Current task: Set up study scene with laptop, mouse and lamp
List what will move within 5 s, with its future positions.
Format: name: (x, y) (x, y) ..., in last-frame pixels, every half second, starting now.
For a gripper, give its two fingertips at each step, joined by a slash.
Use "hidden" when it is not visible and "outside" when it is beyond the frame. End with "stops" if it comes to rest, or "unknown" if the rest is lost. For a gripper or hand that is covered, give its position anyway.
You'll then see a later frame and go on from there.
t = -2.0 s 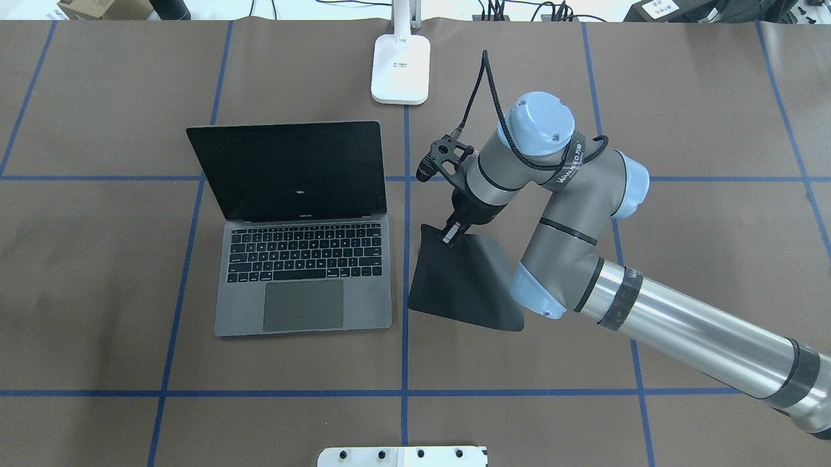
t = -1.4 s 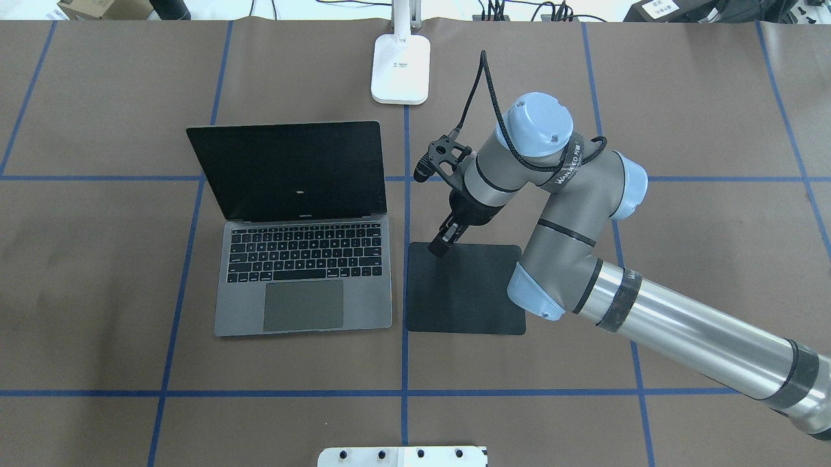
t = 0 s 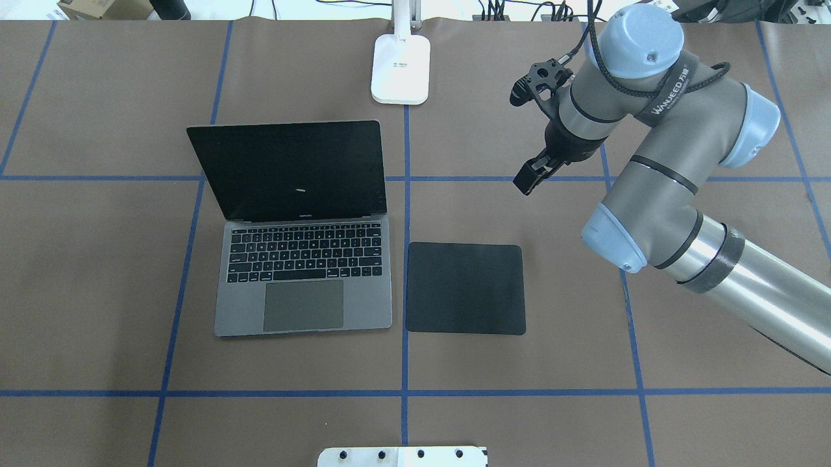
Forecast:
robot's right gripper: (524, 190)/(560, 162) (551, 179)/(596, 159) (556, 174)/(604, 159) (554, 174)/(603, 159) (555, 175)/(604, 160) (551, 175)/(601, 162) (547, 175)/(597, 163) (542, 179)/(593, 168) (539, 183)/(590, 171) (534, 188)/(584, 176) (534, 188)/(584, 176)

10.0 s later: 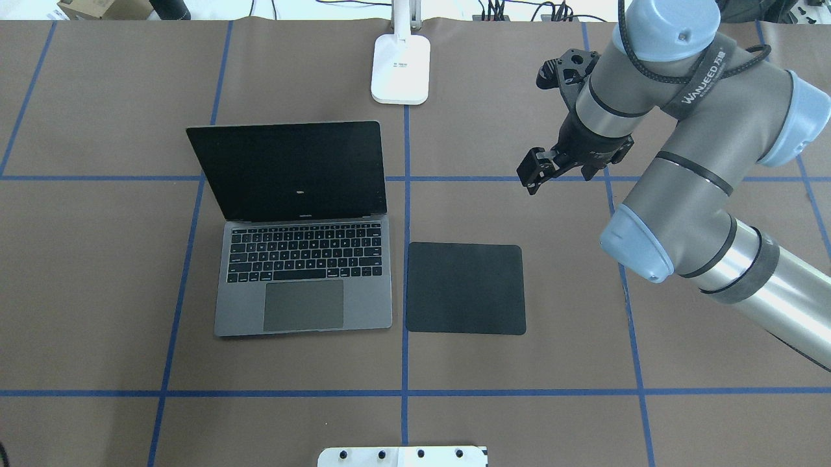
white computer mouse: hidden hidden (253, 438) (362, 381) (438, 329) (454, 305) (470, 282) hidden hidden hidden hidden
robot's left gripper: outside outside (237, 447)/(273, 428) (349, 392)/(385, 374) (424, 337)/(459, 324) (456, 295)/(490, 289) (456, 281)/(489, 279) (447, 282)/(479, 282) (449, 282)/(480, 281) (454, 284)/(485, 283) (454, 290)/(486, 290)
robot's right gripper: (532, 189)/(582, 176) (532, 189)/(582, 176) (535, 191)/(585, 178) (562, 180)/(614, 169) (632, 157)/(687, 154) (663, 153)/(719, 153) (668, 157)/(724, 158) stops

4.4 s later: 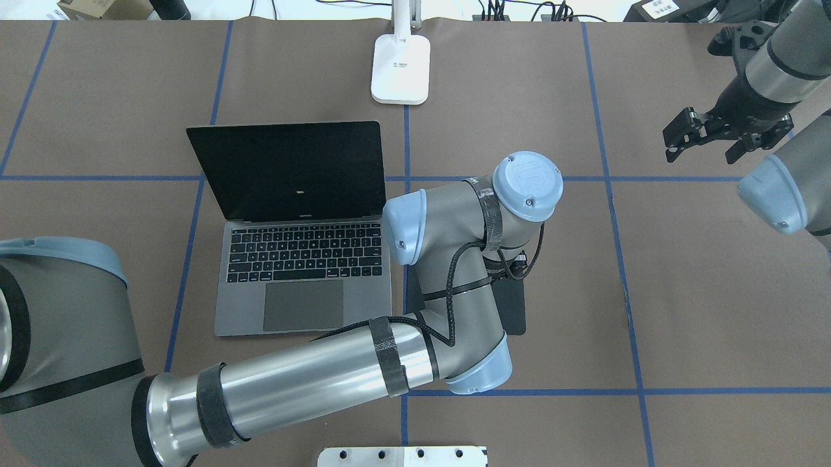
robot's left gripper: (453, 283)/(484, 282) (454, 289)/(485, 288) (450, 292)/(493, 292) (451, 291)/(500, 291) (445, 272)/(498, 271) (359, 258)/(414, 255) (240, 222)/(295, 224) (91, 200)/(149, 206) outside outside outside
robot's right gripper: (670, 158)/(725, 159) (670, 158)/(725, 159) (669, 158)/(725, 158) (674, 153)/(729, 154) (687, 144)/(744, 145) (703, 144)/(760, 144) (756, 150)/(812, 145) (811, 164)/outside outside outside outside

